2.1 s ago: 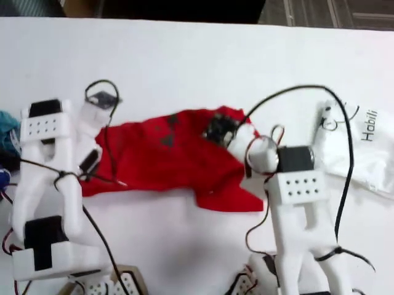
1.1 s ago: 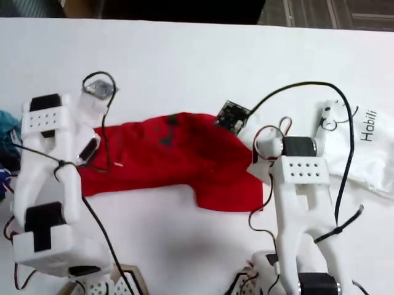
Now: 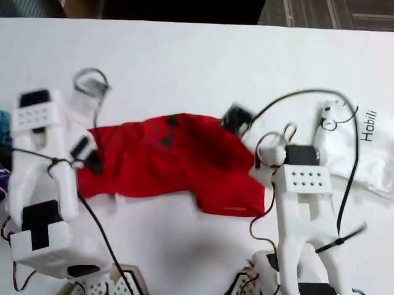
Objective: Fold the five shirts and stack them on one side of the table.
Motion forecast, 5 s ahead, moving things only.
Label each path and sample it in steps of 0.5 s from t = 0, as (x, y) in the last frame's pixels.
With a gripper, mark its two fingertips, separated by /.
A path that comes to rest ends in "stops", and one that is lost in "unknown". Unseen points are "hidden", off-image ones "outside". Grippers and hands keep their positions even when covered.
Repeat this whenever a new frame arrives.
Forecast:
red shirt: (174, 162) (173, 163) (172, 163) (171, 161) (169, 158) (169, 157) (169, 154) (174, 144) (174, 144) (174, 142) (174, 140)
left gripper: (100, 174)/(77, 164) (99, 156)/(86, 151) (94, 141)/(88, 139) (86, 127)/(81, 126) (88, 120)/(83, 119) (102, 124)/(97, 122) (91, 124)/(86, 123) (90, 122)/(85, 120) (105, 124)/(100, 122) (111, 129)/(106, 127) (111, 128)/(106, 126)
right gripper: (254, 167)/(263, 157) (237, 142)/(243, 136) (233, 125)/(238, 121) (244, 117)/(249, 113) (237, 112)/(242, 109) (220, 120)/(224, 117) (238, 117)/(243, 114) (251, 103)/(255, 100) (229, 106)/(233, 103) (227, 108)/(232, 105) (238, 103)/(243, 99)

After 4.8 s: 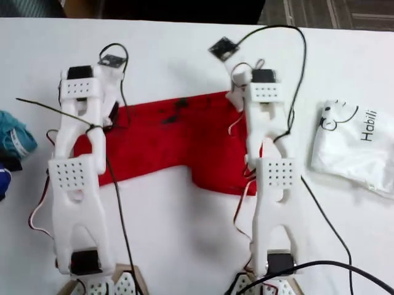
red shirt: (174, 140) (174, 140) (174, 139) (174, 139) (174, 139) (174, 139) (174, 139) (174, 139) (174, 139) (169, 137) (164, 136)
left gripper: (111, 128)/(106, 126) (111, 128)/(106, 126) (111, 128)/(106, 126) (111, 128)/(106, 126) (111, 128)/(106, 126) (111, 128)/(106, 126) (111, 128)/(106, 126) (111, 128)/(106, 126) (111, 128)/(106, 126) (102, 122)/(97, 120) (93, 116)/(88, 115)
right gripper: (233, 104)/(238, 101) (246, 100)/(251, 96) (241, 102)/(246, 98) (248, 102)/(253, 99) (245, 103)/(250, 100) (243, 103)/(247, 100) (254, 106)/(259, 103) (272, 108)/(277, 105) (260, 85)/(265, 82) (234, 135)/(242, 129) (207, 186)/(219, 176)

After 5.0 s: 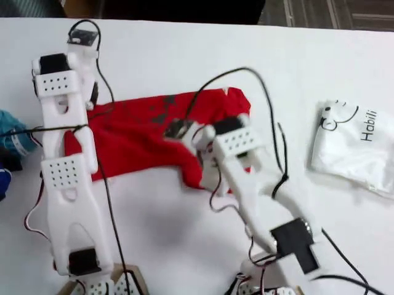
red shirt: (164, 136) (164, 136) (164, 136) (163, 136) (158, 132) (155, 130) stops
left gripper: (93, 116)/(88, 115) (94, 118)/(90, 117) (96, 120)/(91, 119) (97, 122)/(92, 121) (97, 122)/(92, 121) (98, 123)/(93, 123) (98, 124)/(93, 124) (98, 124)/(93, 124) (98, 126)/(91, 126) (96, 136)/(83, 135) (94, 146)/(75, 145)
right gripper: (207, 186)/(219, 176) (212, 183)/(221, 176) (217, 181)/(222, 175) (219, 173)/(223, 168) (215, 139)/(218, 135) (216, 119)/(219, 115) (207, 115)/(211, 110) (193, 121)/(197, 116) (185, 126)/(190, 121) (203, 130)/(212, 123) (222, 134)/(233, 125)

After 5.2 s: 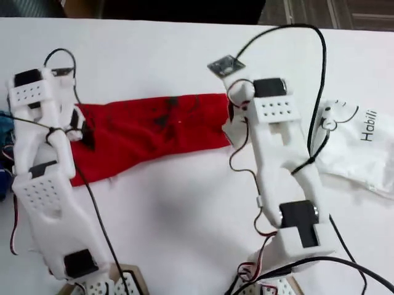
red shirt: (154, 130) (154, 132) (154, 132) (154, 132) (155, 131) (156, 131) (156, 131) (155, 131) (154, 131) (166, 132) (174, 130)
left gripper: (94, 150)/(71, 149) (89, 152)/(68, 151) (92, 157)/(70, 156) (81, 155)/(60, 155) (85, 152)/(70, 151) (89, 148)/(80, 148) (97, 143)/(91, 142) (109, 135)/(104, 134) (122, 128)/(117, 126) (161, 127)/(156, 124) (190, 121)/(185, 117)
right gripper: (229, 135)/(242, 126) (229, 141)/(243, 131) (229, 142)/(243, 132) (225, 148)/(238, 138) (231, 148)/(244, 141) (237, 149)/(251, 143) (242, 148)/(256, 144) (247, 147)/(260, 143) (251, 146)/(264, 143) (253, 146)/(266, 143) (256, 145)/(269, 144)

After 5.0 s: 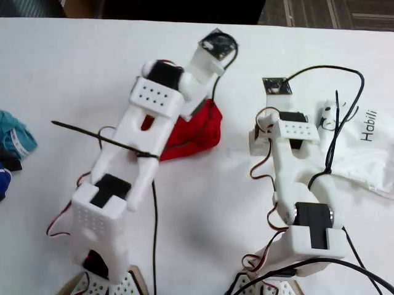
left gripper: (190, 121)/(185, 117) (203, 122)/(198, 119) (217, 124)/(199, 117) (156, 116)/(144, 112) (135, 112)/(127, 110) (133, 114)/(126, 113) (133, 118)/(127, 116) (134, 121)/(127, 120) stops
right gripper: (256, 145)/(269, 144) (256, 145)/(269, 144) (256, 145)/(269, 144) (251, 146)/(264, 143) (235, 133)/(248, 130) (219, 125)/(229, 122) (203, 119)/(211, 116) (187, 112)/(193, 109) (199, 112)/(205, 109) (212, 112)/(217, 108) (178, 127)/(183, 123)

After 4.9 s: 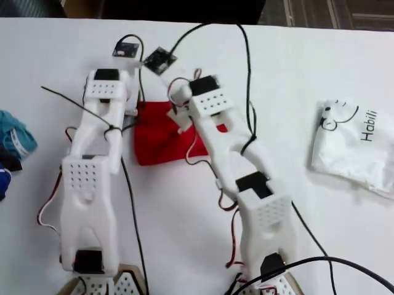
red shirt: (181, 130) (180, 131) (182, 133) (182, 137) (182, 139) (182, 139) (182, 139) stops
right gripper: (177, 124)/(182, 120) (181, 138)/(185, 134) (200, 137)/(205, 133) (204, 126)/(210, 121) (205, 140)/(211, 135) (210, 148)/(215, 144) (216, 148)/(221, 144) (212, 153)/(217, 149) (214, 151)/(219, 146) (218, 143)/(222, 139) (219, 146)/(223, 141)

